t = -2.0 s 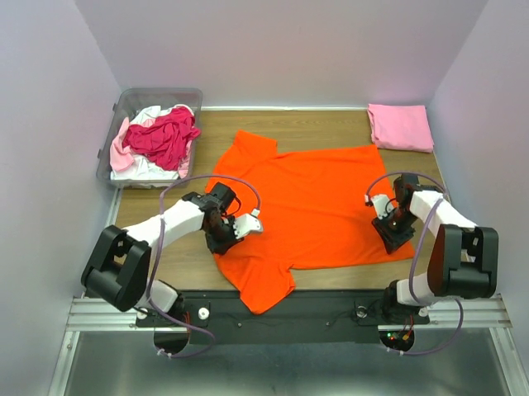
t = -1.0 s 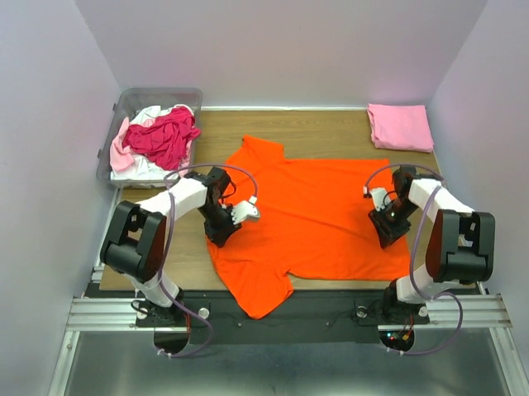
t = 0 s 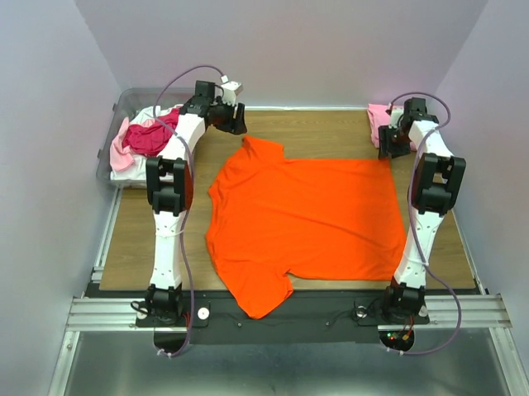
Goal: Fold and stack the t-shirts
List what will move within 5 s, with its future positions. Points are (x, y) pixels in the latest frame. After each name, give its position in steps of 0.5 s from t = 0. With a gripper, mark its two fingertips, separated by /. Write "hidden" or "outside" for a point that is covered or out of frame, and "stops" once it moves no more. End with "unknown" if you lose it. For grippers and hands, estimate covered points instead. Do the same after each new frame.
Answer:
robot's left gripper: (233, 126)/(246, 131) (236, 136)/(248, 138) (246, 136)/(254, 138) (247, 137)/(257, 140) (250, 139)/(250, 139) (251, 139)/(251, 139) (250, 138)/(250, 138) (251, 126)/(251, 126) (250, 117)/(250, 117) (247, 124)/(247, 124) (246, 127)/(246, 127)
robot's right gripper: (380, 158)/(392, 157) (380, 159)/(391, 159) (381, 158)/(391, 159) (381, 158)/(391, 159) (380, 158)/(390, 159) (381, 159)/(389, 159) (382, 161)/(383, 161) (382, 157)/(382, 157) (382, 154)/(382, 154) (385, 151)/(385, 151) (392, 146)/(392, 146)

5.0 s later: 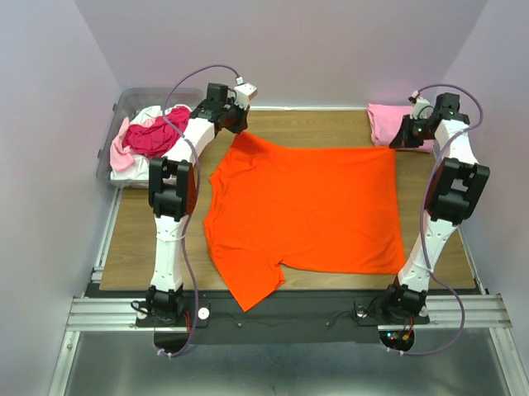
orange t-shirt: (298, 215) (298, 216) (298, 224) (298, 231) stops
robot's left gripper: (246, 126)/(246, 126) (242, 134)/(242, 134) (239, 155)/(239, 155) (240, 193)/(240, 193) (237, 197)/(237, 197) (240, 192)/(245, 197) (250, 190)/(256, 196) (260, 204)/(260, 204) (240, 200)/(245, 208) (234, 199)/(239, 207) (237, 203)/(237, 203)
robot's right gripper: (391, 147)/(391, 147) (393, 151)/(393, 151) (397, 158)/(397, 158) (391, 186)/(391, 186) (394, 187)/(394, 187) (392, 188)/(400, 186) (385, 187)/(392, 186) (385, 188)/(392, 187) (388, 196)/(396, 194) (383, 202)/(392, 198) (392, 201)/(392, 201)

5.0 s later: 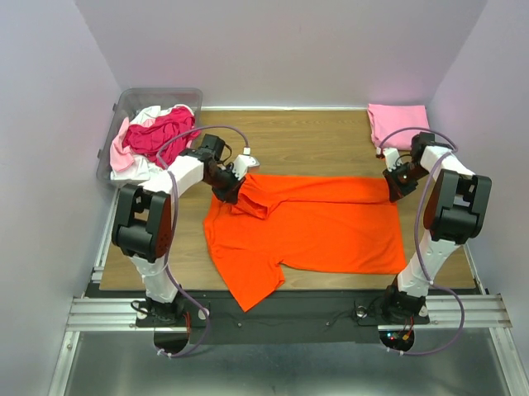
orange t-shirt: (298, 232) (298, 232) (298, 233) (298, 233) (298, 233) (298, 233) (298, 233) (297, 227) (295, 214) stops
robot's left gripper: (237, 203)/(237, 203) (239, 210)/(239, 210) (235, 219)/(235, 219) (213, 172)/(219, 179) (214, 160)/(221, 167) (212, 166)/(218, 174) (216, 168)/(222, 175) (218, 167)/(218, 167) (215, 156)/(215, 156) (214, 149)/(222, 154) (220, 149)/(229, 151)
robot's right gripper: (392, 201)/(392, 201) (395, 198)/(395, 198) (395, 202)/(395, 202) (391, 180)/(397, 176) (383, 185)/(392, 182) (384, 184)/(393, 181) (386, 186)/(391, 184) (393, 185)/(393, 185) (394, 178)/(394, 178) (387, 169)/(397, 166) (390, 167)/(395, 166)

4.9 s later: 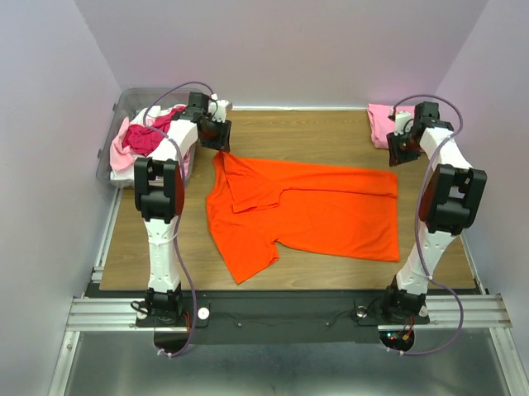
orange t-shirt: (296, 213) (296, 213) (296, 213) (295, 208) (293, 200) (293, 199) (293, 199) (298, 197) stops
robot's left gripper: (220, 149)/(229, 151) (219, 152)/(228, 153) (224, 160)/(227, 160) (222, 155)/(222, 155) (221, 147)/(221, 147) (213, 139)/(222, 142) (217, 188)/(222, 191) (219, 209)/(223, 211) (216, 205)/(222, 213) (219, 213)/(224, 221) (225, 221)/(228, 231)
robot's right gripper: (391, 165)/(397, 164) (386, 177)/(391, 176) (388, 177)/(392, 176) (390, 175)/(395, 174) (387, 173)/(394, 171) (382, 156)/(397, 153) (374, 210)/(382, 208) (381, 203)/(389, 200) (389, 216)/(398, 209) (389, 239)/(396, 231) (392, 239)/(395, 234)

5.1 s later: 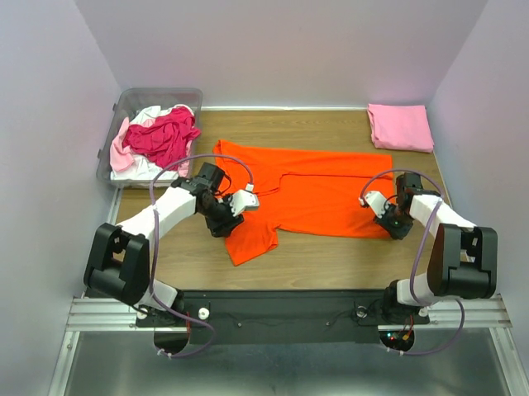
orange t-shirt: (298, 198) (298, 198) (296, 200) (300, 193) (301, 188) (300, 187) (299, 186) (299, 185) (299, 186) (300, 190) (301, 191)
robot's left gripper: (226, 224)/(229, 235) (226, 224)/(229, 233) (225, 235)/(225, 235) (221, 229)/(221, 229) (224, 195)/(224, 195) (223, 188)/(223, 188) (221, 181)/(223, 183) (207, 189)/(211, 193) (210, 207)/(212, 209) (206, 213)/(209, 214) (221, 214)/(225, 220)
robot's right gripper: (394, 237)/(394, 236) (395, 235)/(395, 235) (397, 234)/(397, 234) (407, 227)/(407, 227) (407, 201)/(407, 201) (397, 186)/(397, 186) (390, 187)/(396, 180) (394, 196)/(402, 193) (387, 207)/(392, 206) (393, 212)/(397, 211) (361, 190)/(369, 189)

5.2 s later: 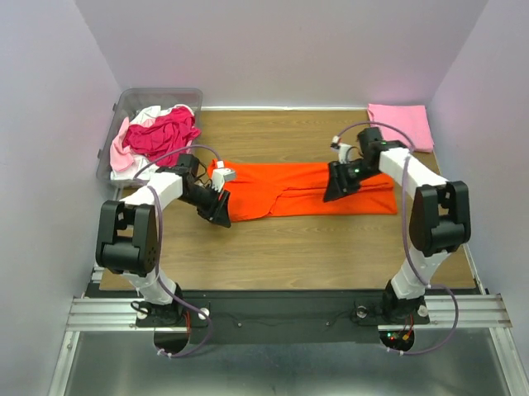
robot's left gripper: (225, 221)/(231, 225) (228, 222)/(235, 223) (229, 219)/(237, 219) (229, 219)/(235, 219) (228, 221)/(233, 221) (232, 220)/(232, 220) (232, 215)/(232, 215) (232, 195)/(232, 195) (232, 177)/(232, 177) (231, 197)/(231, 197) (226, 201)/(229, 201)
robot's right gripper: (324, 200)/(332, 199) (281, 210)/(290, 209) (268, 209)/(277, 209) (267, 209)/(275, 210) (265, 211)/(272, 212) (263, 210)/(266, 211) (263, 211)/(263, 211) (262, 189)/(262, 189) (265, 178)/(265, 178) (269, 177)/(272, 178) (298, 175)/(303, 175)

